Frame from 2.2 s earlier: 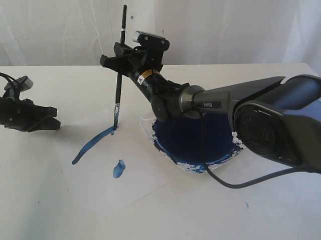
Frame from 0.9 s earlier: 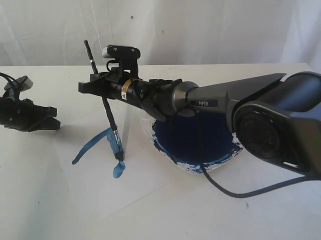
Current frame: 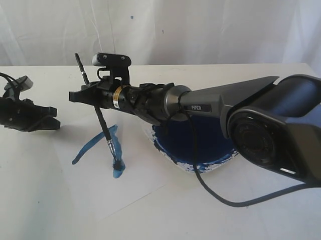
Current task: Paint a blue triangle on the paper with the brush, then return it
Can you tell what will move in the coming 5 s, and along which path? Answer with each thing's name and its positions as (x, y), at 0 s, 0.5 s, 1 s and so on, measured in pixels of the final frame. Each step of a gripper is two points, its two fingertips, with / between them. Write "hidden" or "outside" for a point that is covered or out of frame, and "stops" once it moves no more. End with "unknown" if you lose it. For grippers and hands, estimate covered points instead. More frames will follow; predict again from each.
black paintbrush: (98, 112) (97, 116) (91, 115) (86, 113) (84, 110) (84, 112) (75, 109) (74, 108) (70, 105) (66, 101) (64, 101)
robot's left gripper: (59, 125)/(60, 125) (59, 125)/(60, 125) (59, 125)/(60, 125) (59, 125)/(60, 125) (59, 125)/(60, 125) (59, 125)/(60, 125) (59, 125)/(60, 125) (56, 124)/(57, 124) (53, 124)/(54, 124) (51, 124)/(53, 124) (42, 123)/(44, 123)
robot's right gripper: (83, 88)/(88, 88) (82, 92)/(86, 92) (70, 89)/(75, 89) (67, 89)/(71, 89) (67, 85)/(71, 85) (65, 87)/(70, 87) (56, 84)/(60, 84) (56, 81)/(60, 81) (53, 77)/(57, 77) (52, 74)/(56, 74) (45, 74)/(50, 74)

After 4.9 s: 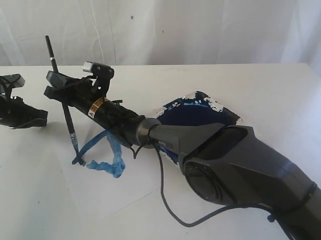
black paintbrush: (64, 101) (61, 103) (63, 103) (62, 107) (67, 111) (73, 116) (76, 116) (69, 97) (83, 83) (100, 58) (117, 33)
robot's left gripper: (45, 123)/(46, 123) (42, 123)/(43, 123) (43, 122)/(44, 122) (43, 122)/(44, 122) (43, 122)/(44, 122) (43, 122)/(44, 121) (44, 121)/(45, 121) (54, 113)/(56, 112) (59, 113)/(60, 113) (60, 113)/(61, 113) (60, 110)/(61, 109)
robot's right gripper: (48, 73)/(52, 73) (46, 75)/(50, 76) (46, 78)/(50, 78) (42, 84)/(46, 84) (40, 96)/(44, 95) (51, 97)/(55, 96) (53, 103)/(57, 102) (34, 77)/(39, 77) (53, 68)/(57, 69) (78, 50)/(81, 51) outside

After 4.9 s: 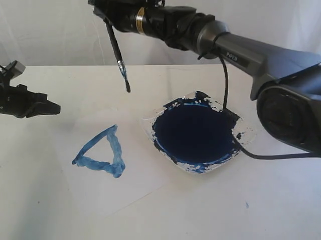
black paintbrush: (113, 39) (139, 14) (188, 23) (234, 40) (242, 56) (235, 79) (223, 100) (222, 113) (225, 116) stops
robot's left gripper: (60, 110)/(61, 110) (60, 110)/(61, 109) (62, 110)/(63, 109) (68, 101)/(69, 101) (69, 99)/(70, 98) stops
robot's right gripper: (94, 6)/(98, 8) outside outside outside (258, 7)/(264, 10) (247, 46)/(252, 49) (228, 80)/(233, 82) (233, 85)/(237, 86) (238, 88)/(242, 89) (234, 92)/(238, 93) (233, 92)/(237, 93)

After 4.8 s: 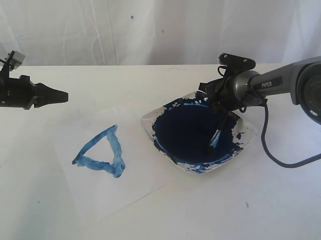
robot's left gripper: (69, 98)/(69, 97) (69, 98)/(69, 97) (69, 98)/(69, 97) (69, 98)/(69, 97) (69, 98)/(69, 97) (69, 97)/(69, 97) (66, 90)/(67, 90) (51, 40)/(52, 40) outside outside outside
robot's right gripper: (233, 92)/(237, 93) (233, 92)/(237, 93) (232, 94)/(237, 95) (230, 98)/(238, 100) (227, 86)/(245, 91) (270, 44)/(278, 44) outside outside outside outside outside

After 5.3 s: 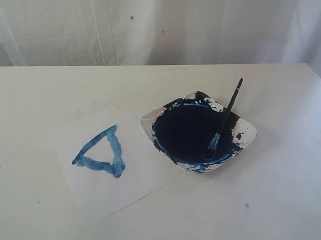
robot's right gripper: outside (311, 48)/(315, 47) (311, 48)/(315, 47) (312, 48)/(315, 47) (312, 48)/(315, 47) (312, 48)/(315, 47) (312, 48)/(315, 47) (312, 48)/(316, 47) outside outside outside

